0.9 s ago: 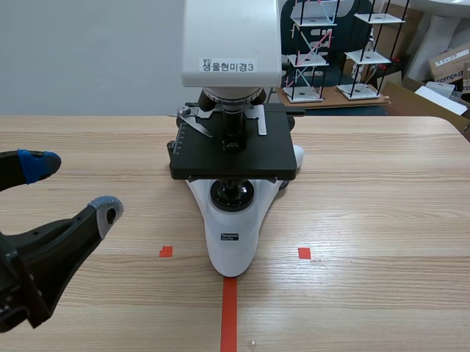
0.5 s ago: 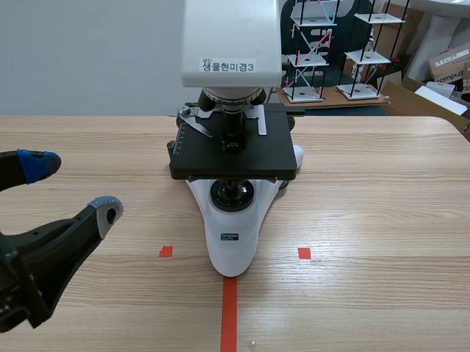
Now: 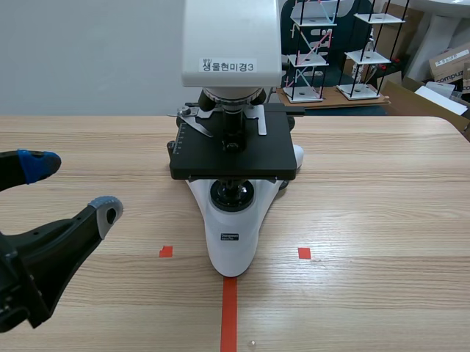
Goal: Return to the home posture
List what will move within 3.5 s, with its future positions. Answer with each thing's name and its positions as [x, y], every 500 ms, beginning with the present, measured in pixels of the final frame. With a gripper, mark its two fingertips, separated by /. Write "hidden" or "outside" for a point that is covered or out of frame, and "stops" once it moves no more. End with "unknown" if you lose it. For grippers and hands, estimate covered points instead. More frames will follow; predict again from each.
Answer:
right gripper: outside outside outside [401, 166]/[468, 133] [397, 199]/[469, 166] stops

